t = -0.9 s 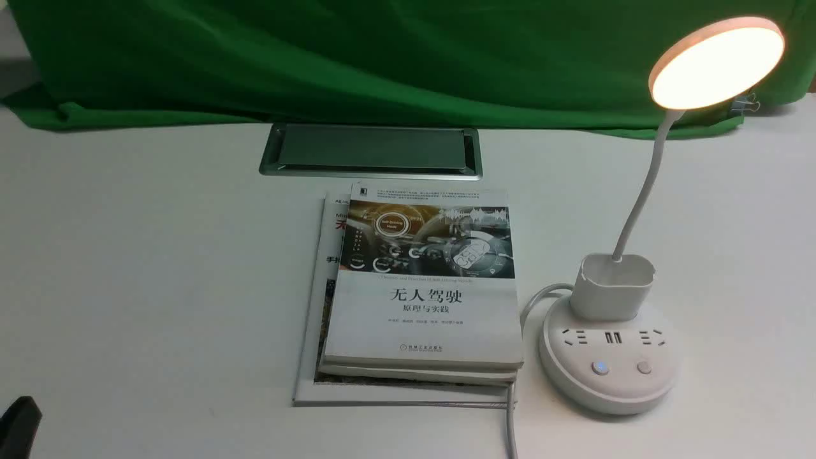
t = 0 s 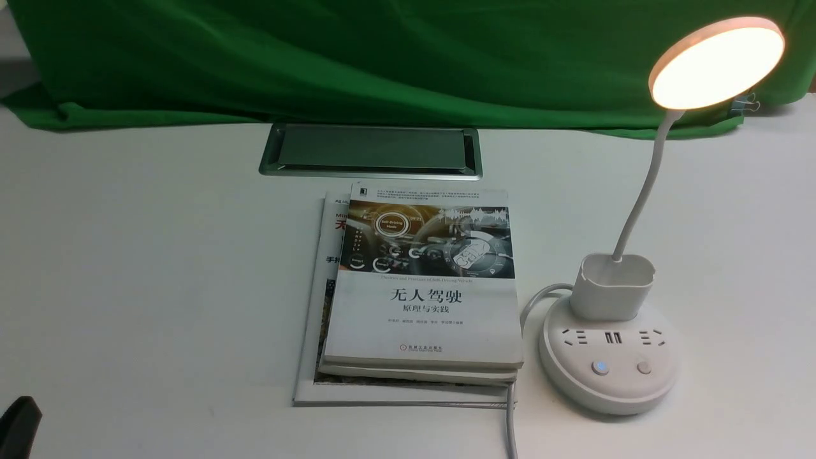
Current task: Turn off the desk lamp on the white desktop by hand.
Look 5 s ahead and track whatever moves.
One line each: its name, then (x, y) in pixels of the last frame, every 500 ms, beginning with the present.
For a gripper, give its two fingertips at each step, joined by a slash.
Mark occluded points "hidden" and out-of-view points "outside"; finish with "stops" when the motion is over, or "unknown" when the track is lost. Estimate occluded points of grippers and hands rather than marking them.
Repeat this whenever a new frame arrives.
robot's right gripper: outside outside outside (702, 363)/(706, 362) (648, 363)/(652, 362) (636, 374)/(640, 373) (647, 343)/(651, 342) (636, 369)/(641, 368) (650, 331)/(655, 329) (640, 369)/(644, 368) (654, 350)/(658, 349)

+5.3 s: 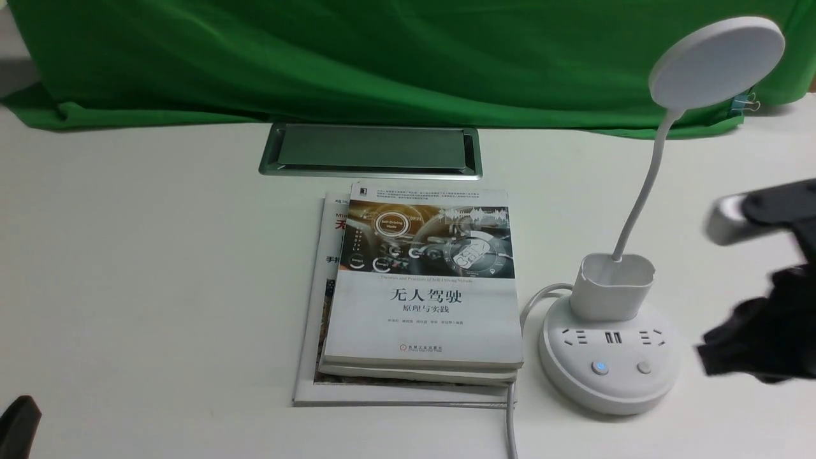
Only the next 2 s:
robot's right gripper: (712, 352)/(717, 350) (773, 291)/(779, 289) outside outside outside

